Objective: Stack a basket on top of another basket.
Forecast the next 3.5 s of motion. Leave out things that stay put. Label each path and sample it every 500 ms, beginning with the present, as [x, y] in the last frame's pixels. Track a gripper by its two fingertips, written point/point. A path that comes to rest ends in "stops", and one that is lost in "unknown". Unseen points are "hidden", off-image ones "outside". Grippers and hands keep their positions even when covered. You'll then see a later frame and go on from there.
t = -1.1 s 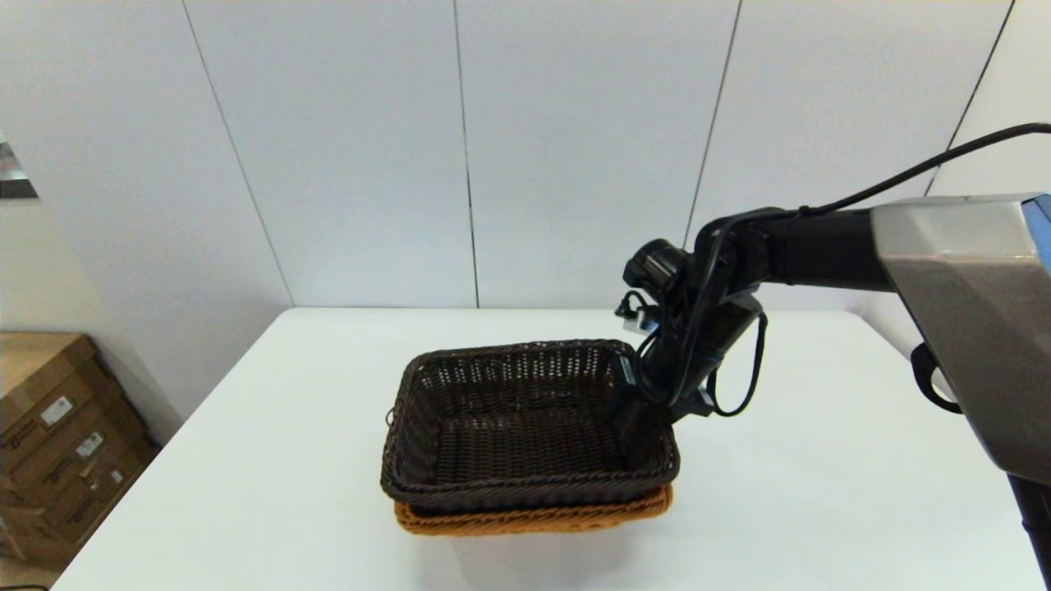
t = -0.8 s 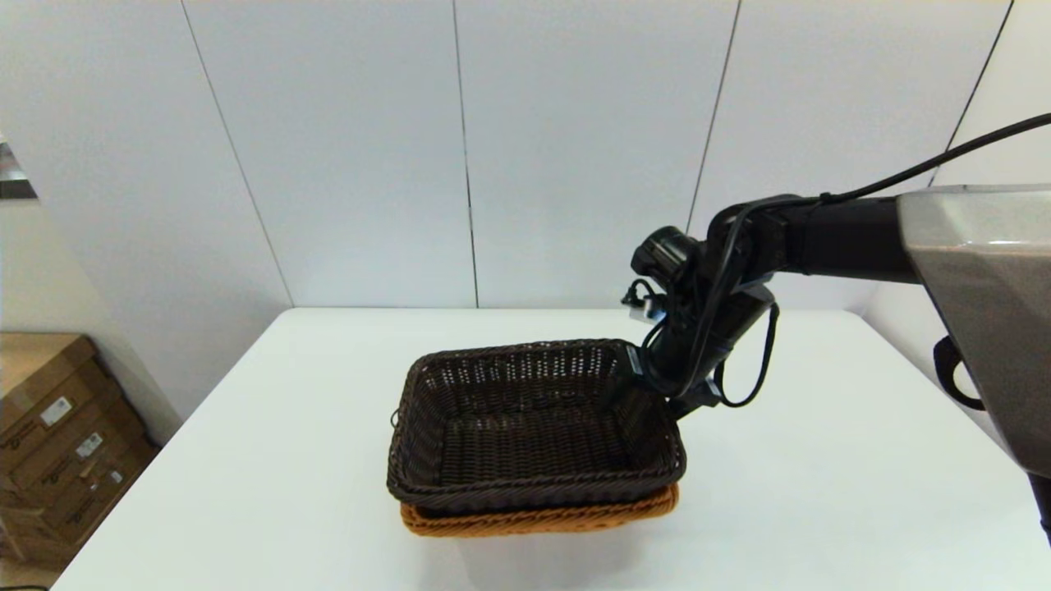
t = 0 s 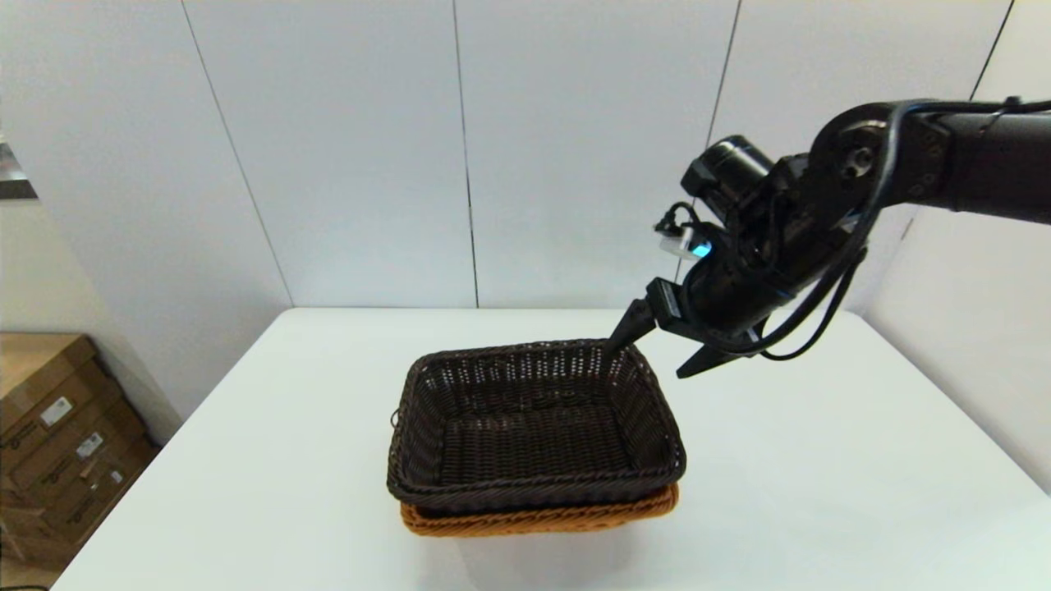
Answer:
black robot gripper: [603, 353]/[677, 374] [729, 338]/[819, 369] [878, 353]/[967, 393] [975, 386]/[1049, 430] outside outside outside outside

